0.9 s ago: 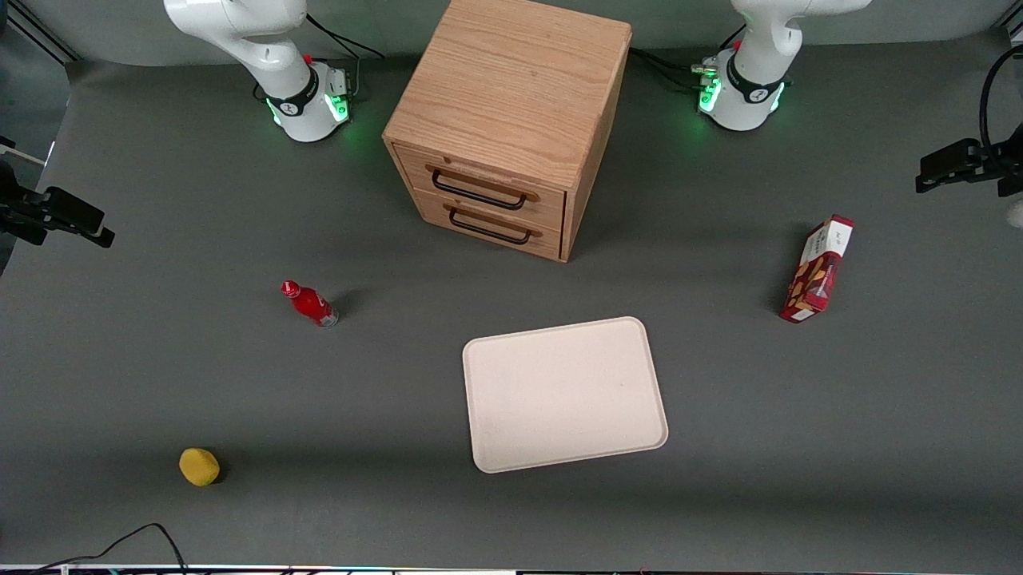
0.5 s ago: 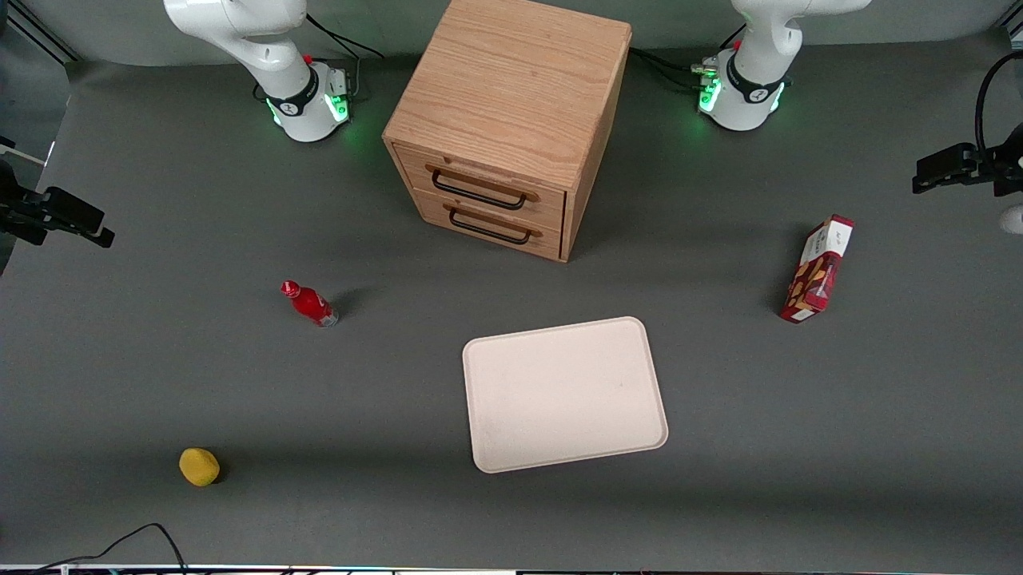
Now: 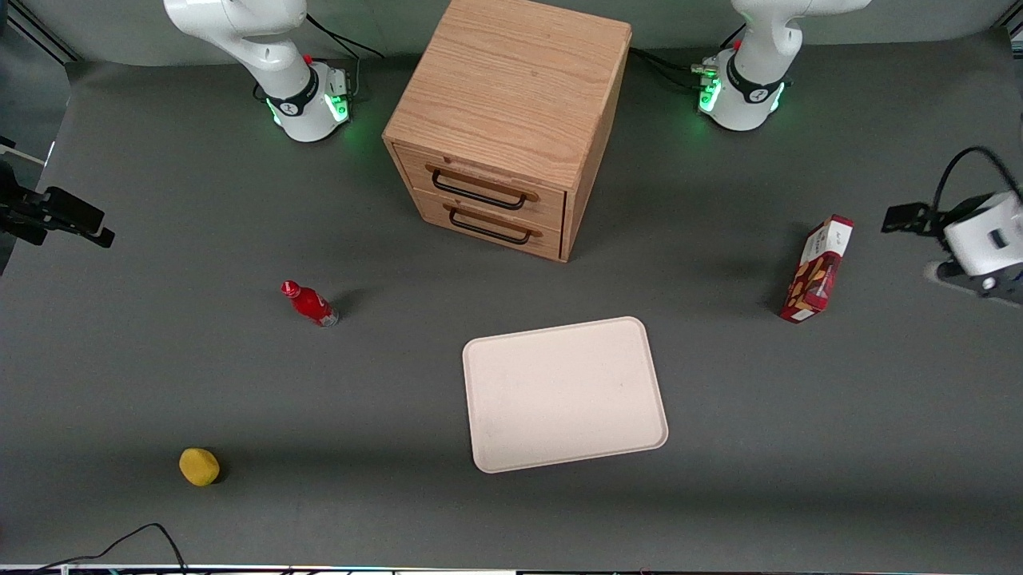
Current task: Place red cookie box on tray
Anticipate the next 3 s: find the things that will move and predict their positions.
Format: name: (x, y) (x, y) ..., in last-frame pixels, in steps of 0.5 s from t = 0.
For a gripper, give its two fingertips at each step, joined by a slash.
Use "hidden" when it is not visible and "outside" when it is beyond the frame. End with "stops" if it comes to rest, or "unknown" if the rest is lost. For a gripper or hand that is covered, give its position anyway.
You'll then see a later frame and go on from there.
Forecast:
red cookie box: (817, 270) (817, 270) (817, 271) (815, 272) (793, 261) (679, 334) (643, 370)
gripper: (883, 231)/(939, 247) (814, 261)/(858, 278) (804, 266)/(824, 273) (823, 276)/(831, 279) (811, 261)/(822, 261) (663, 338)/(672, 336) (634, 379)/(648, 376)

